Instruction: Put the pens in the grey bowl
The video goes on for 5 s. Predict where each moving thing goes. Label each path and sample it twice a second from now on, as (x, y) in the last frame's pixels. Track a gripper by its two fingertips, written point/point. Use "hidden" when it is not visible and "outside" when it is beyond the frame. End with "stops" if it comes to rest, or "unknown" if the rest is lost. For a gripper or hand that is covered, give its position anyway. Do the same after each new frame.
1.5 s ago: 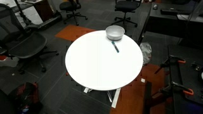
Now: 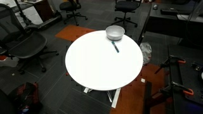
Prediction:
gripper: outside (191, 4)/(185, 8) (177, 16)/(166, 21) (157, 27)/(145, 32) (143, 35)/(130, 38) (132, 36)/(119, 38) (128, 38)/(116, 41) (125, 40)/(114, 43) (123, 41)/(112, 43) (121, 41)/(111, 43) (120, 42)/(111, 45)

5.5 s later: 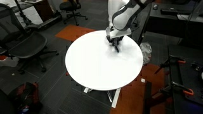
teal marker pen: (115, 47) (116, 47) (116, 42) (116, 36) (117, 28) (117, 25) (116, 28) (115, 31) stops
gripper: (118, 44)/(113, 45) (116, 45)/(114, 45) (115, 42)/(113, 43) (116, 34)/(114, 34) (117, 26)/(115, 26) (117, 23)/(115, 23) (116, 26)/(114, 27) (116, 27)/(113, 27) (119, 25)/(110, 25) (124, 19)/(113, 19) (131, 12)/(119, 12)

